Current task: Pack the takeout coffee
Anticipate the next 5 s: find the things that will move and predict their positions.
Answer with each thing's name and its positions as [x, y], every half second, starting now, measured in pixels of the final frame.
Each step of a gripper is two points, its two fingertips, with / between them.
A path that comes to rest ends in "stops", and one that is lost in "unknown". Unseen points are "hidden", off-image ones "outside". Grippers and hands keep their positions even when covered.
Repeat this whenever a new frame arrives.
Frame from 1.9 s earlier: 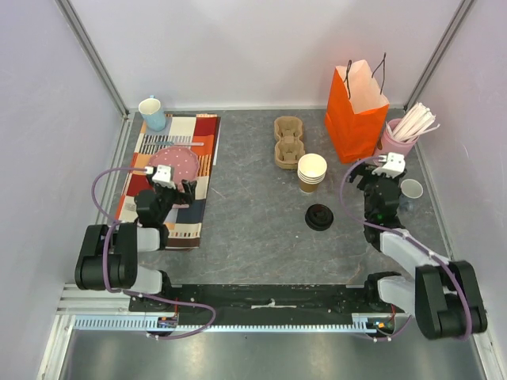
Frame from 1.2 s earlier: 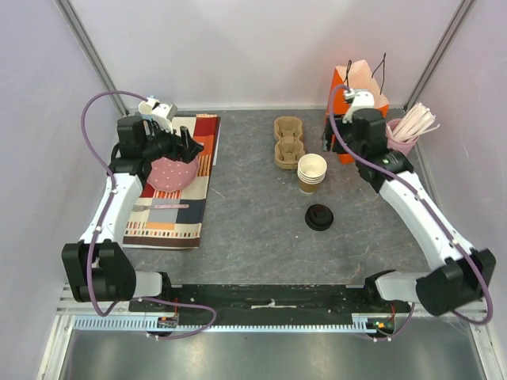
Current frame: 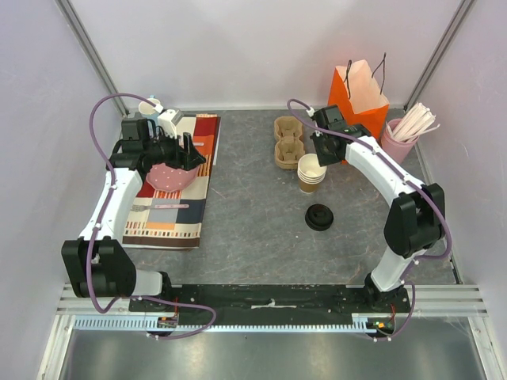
brown paper cup: [311, 170] [308, 168] [301, 163] [302, 143] [273, 177] [254, 205] [251, 207] stops
robot's right gripper: [325, 163]/[329, 162] [324, 160]/[324, 160] [317, 157]/[317, 157] [320, 134]/[320, 134] [268, 162]/[268, 162] [264, 195]/[264, 195] [264, 195]/[264, 195] [257, 199]/[267, 192] [280, 173]/[289, 168] [314, 208]/[321, 206] [312, 211]/[316, 210]

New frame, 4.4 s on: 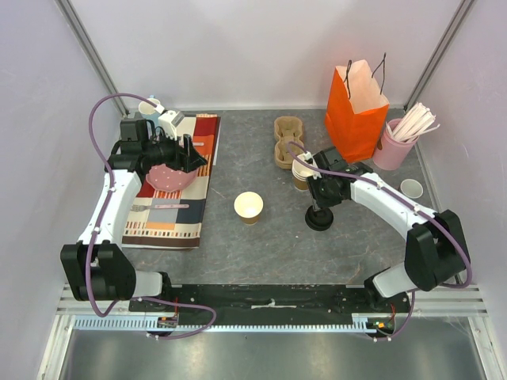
black cup lid: [319, 216] [319, 216] [321, 217] [323, 218] [317, 210] [267, 205] [249, 203] stops
robot's right gripper: [315, 209]/[323, 207] [312, 211]/[317, 210] [313, 214]/[316, 213] [316, 215]/[316, 215] [311, 209]/[311, 209] [270, 207]/[270, 207] [245, 206]/[245, 206] [246, 209]/[246, 209] stops

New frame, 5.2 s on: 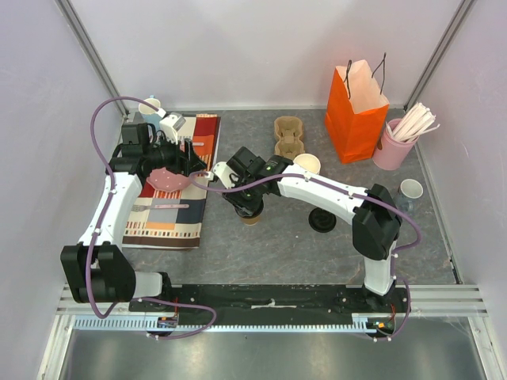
orange paper bag: [356, 112] [356, 112] [356, 112] [356, 112] [356, 112] [356, 112] [356, 112] [356, 112] [356, 112] [354, 111] [360, 77]
robot's left gripper: [192, 160]/[206, 165] [206, 164]/[206, 164] [240, 193]/[240, 193] [245, 202]/[245, 202] [244, 193]/[244, 193] [244, 198]/[244, 198] [236, 167]/[243, 173] [215, 161]/[226, 166] stops
robot's right gripper: [242, 214]/[245, 208] [236, 193]/[236, 193] [250, 194]/[250, 194] [255, 200]/[255, 200] [251, 190]/[251, 190] [254, 199]/[254, 199] [249, 159]/[262, 153] [306, 100]/[334, 94] [344, 102]/[370, 97] [350, 105]/[350, 105] [356, 86]/[356, 86]

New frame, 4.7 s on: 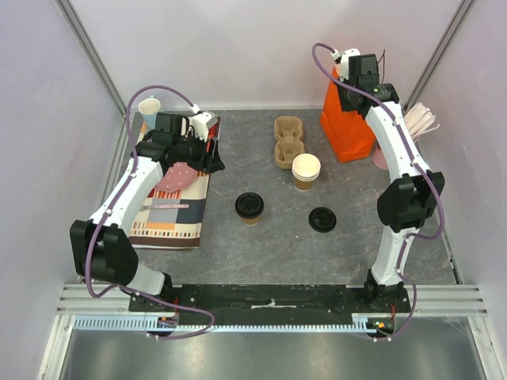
orange paper bag: [353, 110] [365, 53] [270, 83] [251, 184] [237, 253] [227, 253] [221, 241] stops
robot's left gripper: [213, 161]/[224, 167] [209, 158]/[220, 164] [180, 153]/[192, 157] [169, 151]/[182, 154] [172, 150]/[185, 154] [177, 145]/[189, 150] [184, 151]/[195, 158] [185, 158]/[195, 166] [182, 158]/[193, 165] [175, 158]/[187, 164] [174, 158]/[186, 163]
robot's right gripper: [349, 103]/[349, 103] [361, 64]/[361, 64] [320, 103]/[320, 103] [296, 189]/[296, 189] [264, 238]/[264, 238] [248, 253]/[248, 253] [245, 245]/[245, 245] [241, 260]/[242, 239] [237, 203]/[248, 172] [288, 121]/[303, 118] [298, 133]/[310, 132]

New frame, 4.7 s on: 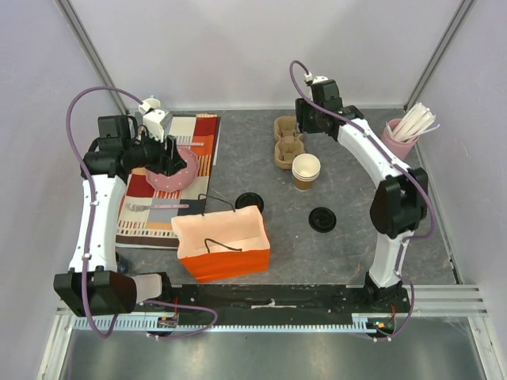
cardboard cup carrier: [289, 142] [289, 142] [289, 142] [289, 140] [290, 139] [290, 139] [292, 139] [292, 140] [292, 138] [295, 133] [298, 128]
cardboard cup carrier: [289, 144] [289, 144] [289, 144] [290, 143] [291, 142] [291, 142] [292, 142] [292, 142] [293, 142] [298, 140] [302, 139]
robot's right gripper: [297, 128]/[313, 127] [300, 140]/[310, 138] [303, 148]/[307, 147] [304, 145]/[306, 144] [304, 141]/[306, 141] [304, 140]/[308, 139] [305, 139]/[306, 139] [306, 142]/[306, 142] [306, 135]/[306, 135] [307, 125]/[307, 125] [306, 122]/[306, 122]

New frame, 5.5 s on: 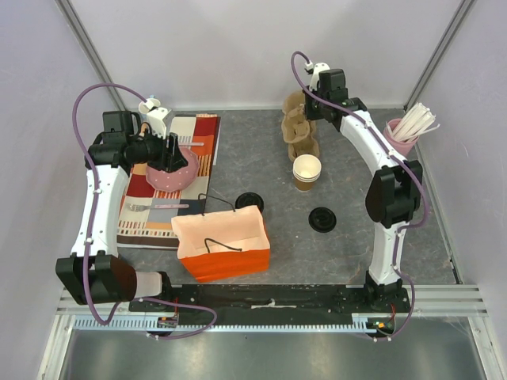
cardboard cup carrier: [296, 117] [295, 93] [288, 120] [286, 157] [281, 162] [279, 162] [260, 150] [263, 136] [264, 133] [270, 130] [272, 128]
robot's left gripper: [176, 158]/[187, 163] [172, 134]/[184, 140] [202, 112]/[217, 127] [242, 110]/[258, 129] [262, 121]/[268, 128] [261, 129]/[261, 129] [247, 124]/[247, 124] [243, 108]/[243, 108] [244, 107]/[244, 107] [243, 112]/[243, 112] [239, 117]/[239, 117]
robot's right gripper: [306, 112]/[306, 112] [310, 91]/[310, 91] [307, 117]/[307, 117] [308, 154]/[308, 154] [304, 159]/[304, 159] [303, 154]/[303, 154] [293, 124]/[305, 121] [256, 136]/[277, 138] [254, 136]/[274, 139] [266, 131]/[274, 132] [255, 131]/[271, 130]

